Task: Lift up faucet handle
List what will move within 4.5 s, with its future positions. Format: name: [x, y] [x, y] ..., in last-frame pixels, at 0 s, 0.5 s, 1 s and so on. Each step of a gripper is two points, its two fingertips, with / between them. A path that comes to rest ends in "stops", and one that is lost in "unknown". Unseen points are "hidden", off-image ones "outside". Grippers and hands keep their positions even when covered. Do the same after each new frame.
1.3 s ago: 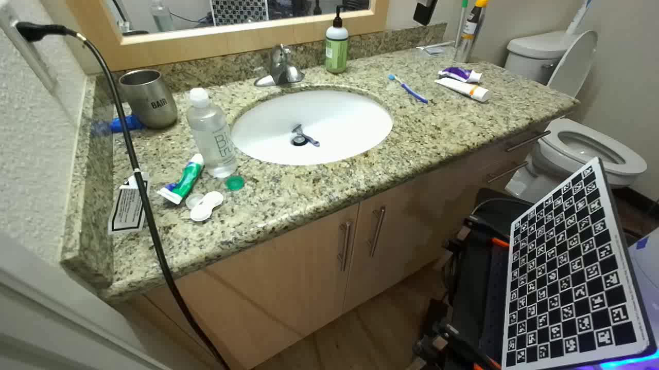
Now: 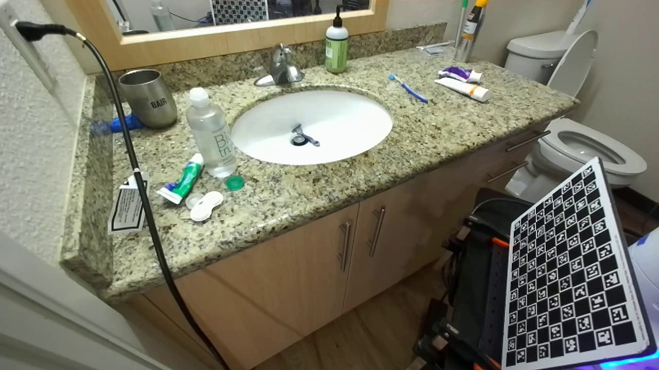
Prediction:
robot gripper: outside outside outside outside [281, 33]/[318, 25] [278, 41]/[313, 34] [274, 48]/[308, 44] [280, 57]/[303, 54] [280, 58]/[292, 57] [273, 40]/[287, 41]

